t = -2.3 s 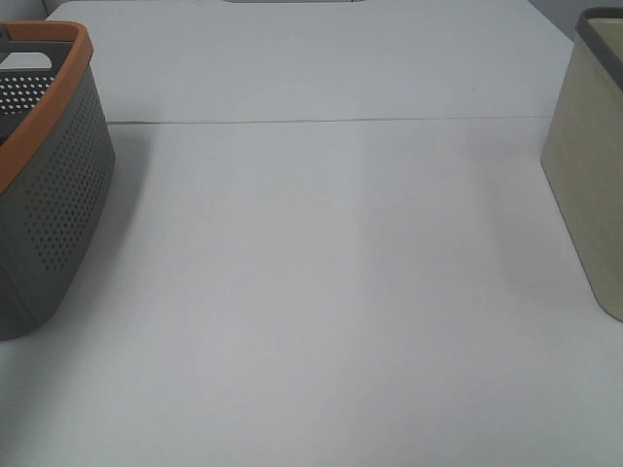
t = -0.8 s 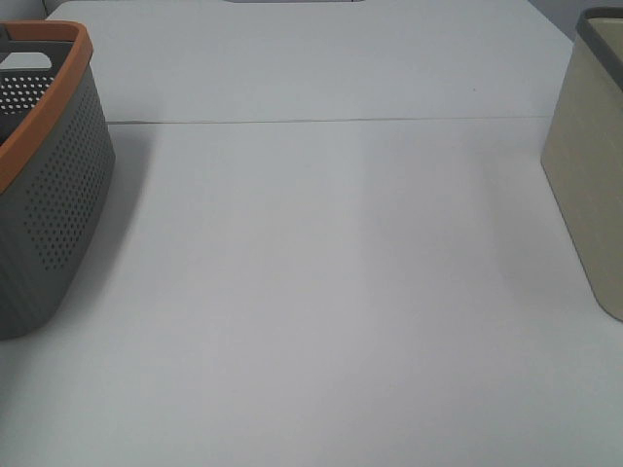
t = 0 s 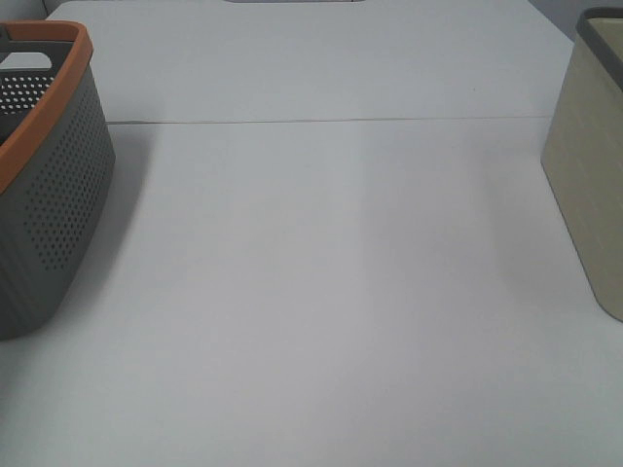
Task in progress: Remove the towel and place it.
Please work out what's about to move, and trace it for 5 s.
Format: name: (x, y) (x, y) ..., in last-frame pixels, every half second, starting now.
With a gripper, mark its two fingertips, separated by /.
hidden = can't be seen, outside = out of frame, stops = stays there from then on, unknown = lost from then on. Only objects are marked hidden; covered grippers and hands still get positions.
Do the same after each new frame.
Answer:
dark navy towel: (8, 128) (8, 128) (8, 126) (9, 118) (11, 106) (12, 98) (15, 78) (97, 70) (208, 68) (293, 73) (323, 93)
right gripper: outside outside outside outside outside outside outside outside outside (518, 58)/(522, 88) (465, 42)/(467, 73)

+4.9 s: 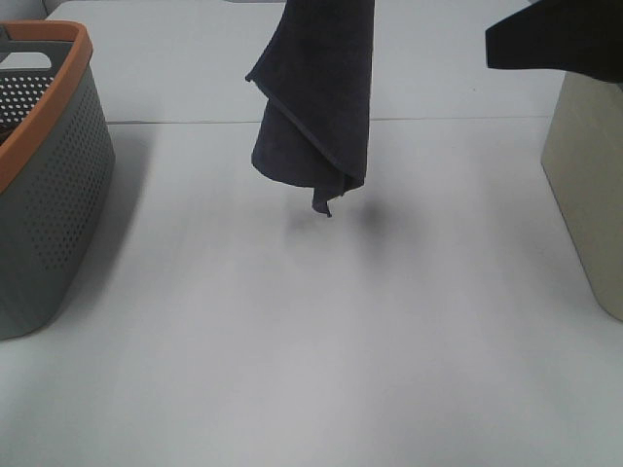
dark navy towel: (319, 92) (346, 85) (340, 85) (325, 88) (322, 84) (313, 85) (347, 78) (370, 78) (328, 83) (313, 89) (307, 88)
right gripper: (487, 34)/(489, 65) (360, 54)/(363, 81) (304, 33)/(316, 66) (272, 55)/(284, 88) (239, 64)/(243, 87) (224, 10)/(228, 31) (255, 8)/(270, 26) (303, 9)/(307, 23) (305, 29)/(306, 50) (275, 27)/(277, 49) (268, 75)/(268, 95)

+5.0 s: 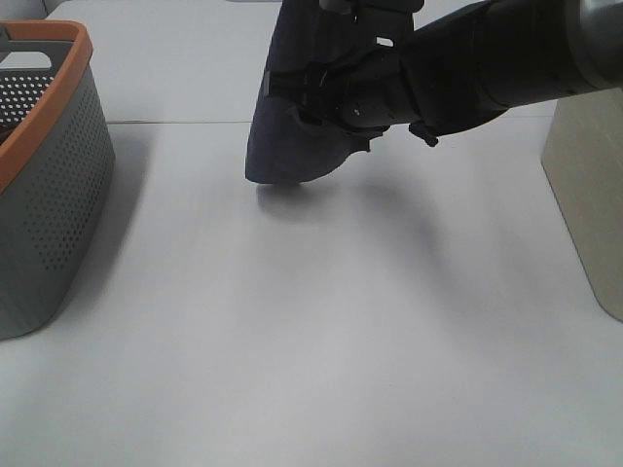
dark navy towel: (307, 88) (310, 93) (307, 102) (299, 114) (291, 126) (289, 131) (290, 131) (291, 136) (289, 137) (283, 135) (276, 133)
right gripper: (268, 75)/(268, 95) (264, 80)/(264, 102) (261, 90)/(265, 116) (258, 105)/(272, 136) (256, 119)/(278, 155) (258, 124)/(284, 165) (262, 123)/(290, 167) (266, 120)/(291, 165) (269, 119)/(292, 166) (271, 123)/(294, 172) (274, 127)/(296, 179)

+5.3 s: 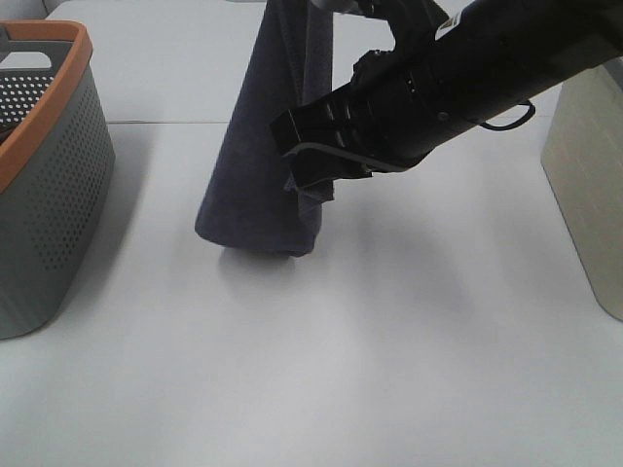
dark navy towel: (273, 131) (296, 121) (325, 117) (334, 109) (339, 99) (329, 79) (320, 59) (322, 84) (333, 141) (342, 190) (346, 213)
left gripper: outside outside outside outside outside outside outside outside outside (230, 236)/(238, 236) (224, 275)/(232, 275)
right gripper: (275, 129)/(297, 182) (315, 116)/(332, 156) (360, 99)/(373, 124) outside outside outside outside outside outside (455, 235)/(461, 235) (467, 268)/(473, 268)

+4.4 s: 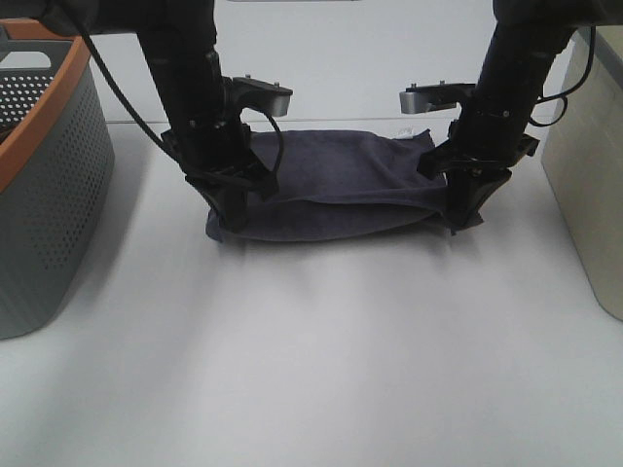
dark navy towel: (341, 186) (345, 208) (346, 230) (344, 237) (343, 244) stops
left gripper: (232, 229)/(239, 229) (225, 267)/(234, 267) (226, 282)/(237, 281) (210, 214)/(254, 223) (193, 145)/(271, 164) outside outside outside outside outside outside
right gripper: (453, 229)/(458, 229) (464, 261)/(471, 261) (448, 257)/(506, 249) (467, 179)/(541, 177) (486, 102)/(576, 106) outside outside outside outside outside outside

